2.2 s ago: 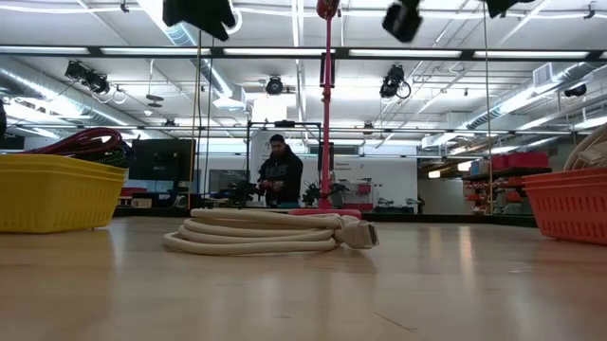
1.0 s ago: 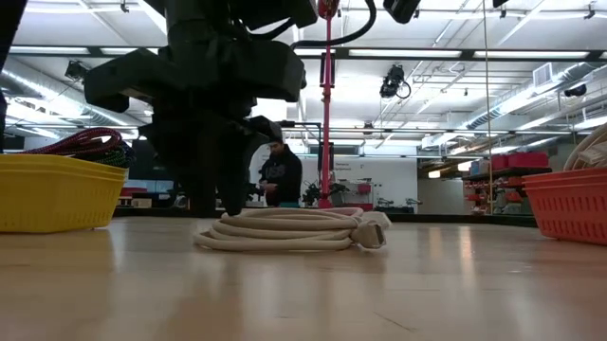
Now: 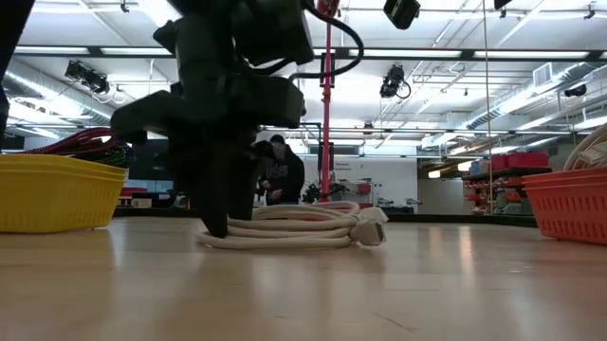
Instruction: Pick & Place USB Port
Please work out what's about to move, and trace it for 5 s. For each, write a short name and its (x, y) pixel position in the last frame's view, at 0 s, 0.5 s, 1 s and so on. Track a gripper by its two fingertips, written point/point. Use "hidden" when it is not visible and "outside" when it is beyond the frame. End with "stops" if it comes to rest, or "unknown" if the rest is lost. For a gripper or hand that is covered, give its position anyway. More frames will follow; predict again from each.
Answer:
beige coiled cable with large connectors: (291, 227) (275, 225) (273, 168) (280, 100) (287, 32) (296, 1) (307, 2) (312, 4) (375, 38) (452, 79) (523, 102)
robot's left gripper: (241, 239)/(219, 242) (222, 256)/(219, 256) (247, 175)/(247, 175) (253, 33)/(253, 33) (281, 1)/(281, 1) outside outside (329, 1)/outside (300, 1)/outside outside outside
robot's right gripper: outside outside outside outside outside outside outside outside outside (436, 55)/(436, 56) (515, 66)/(515, 67)

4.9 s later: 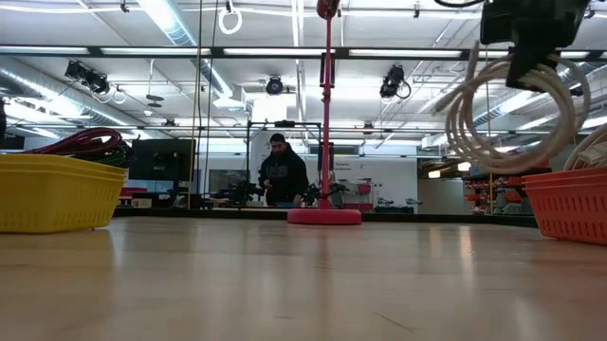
beige coiled cable with large connectors: (514, 112) (560, 64) (569, 80) (579, 96) (588, 112) (590, 141) (590, 147) stops
robot's left gripper: outside outside outside outside outside outside outside outside (286, 10)/(290, 2) (281, 17)/(285, 10) (271, 25)/(274, 19)
robot's right gripper: (510, 79)/(510, 80) (577, 30)/(576, 31) outside outside outside outside outside (565, 47)/(558, 60) (564, 12)/(550, 35) outside outside

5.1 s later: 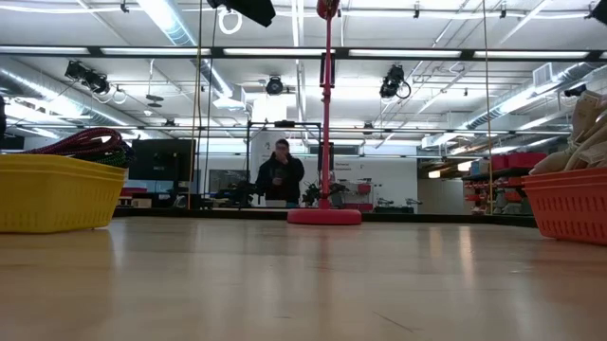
beige coiled cable: hidden hidden hidden hidden hidden (579, 28) (541, 24) (556, 45) (572, 66) (588, 87) (592, 99)
robot's right gripper: outside outside outside outside outside (587, 42)/(583, 46) (484, 21)/(484, 23) (521, 49)/(521, 50) (542, 86)/(543, 87) (585, 118)/(585, 120) outside

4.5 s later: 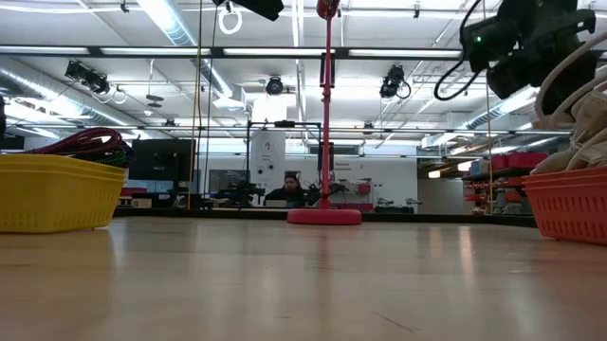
beige coiled cable: (588, 87) (592, 99) (597, 111) (593, 113) (589, 115) (588, 119) stops
robot's left gripper: (278, 19)/(282, 12) (278, 22)/(283, 16) (286, 42)/(290, 38) (286, 43)/(290, 39) (285, 43)/(288, 40) (285, 43)/(288, 39) (285, 43)/(288, 39) (285, 43)/(288, 39) (285, 43)/(288, 39) (285, 43)/(288, 39) (288, 25)/(292, 20)
robot's right gripper: (585, 118)/(585, 120) outside outside (602, 144)/(603, 145) (595, 155)/(595, 157) (587, 159)/(587, 162) (586, 160)/(586, 166) (582, 160)/(583, 169) (576, 159)/(577, 171) (520, 130)/(523, 142) outside/(404, 6)

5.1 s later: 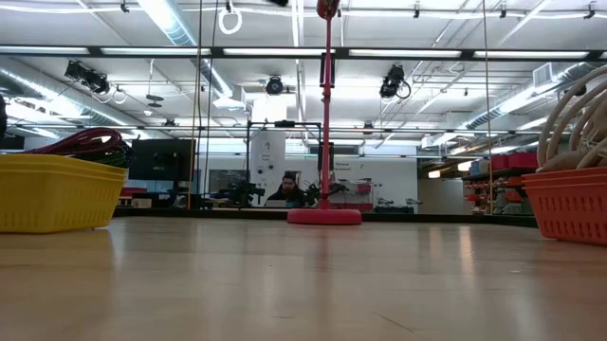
beige coiled cable: (590, 123) (590, 123) (590, 123) (590, 123) (589, 125) (586, 129) (583, 133) stops
robot's left gripper: (288, 10)/(291, 4) outside (199, 0)/outside (178, 34)/(173, 16) (184, 40)/(180, 27) (189, 69)/(187, 64) (176, 108)/(171, 100) (179, 104)/(178, 98) (179, 104)/(177, 97) (169, 58)/(167, 47) (146, 18)/(141, 3)
robot's right gripper: outside outside outside outside outside outside outside outside outside outside/(480, 3) outside

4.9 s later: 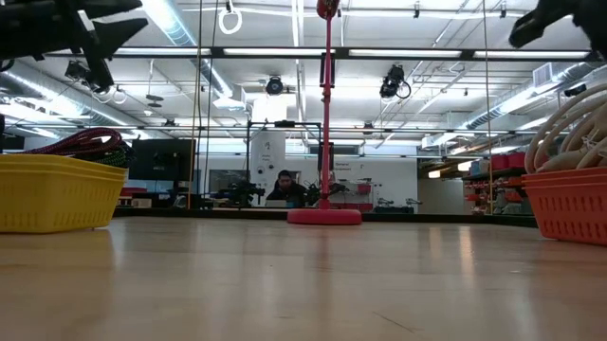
robot's left gripper: (149, 21)/(144, 6) (151, 30)/(149, 18) (150, 41)/(151, 29) (151, 41)/(152, 30) (151, 41)/(152, 30) (153, 45)/(154, 34) (164, 96)/(168, 89) (166, 107)/(169, 102) stops
robot's right gripper: outside outside outside outside outside outside outside outside outside (513, 3)/(492, 17) (510, 5)/(490, 19)

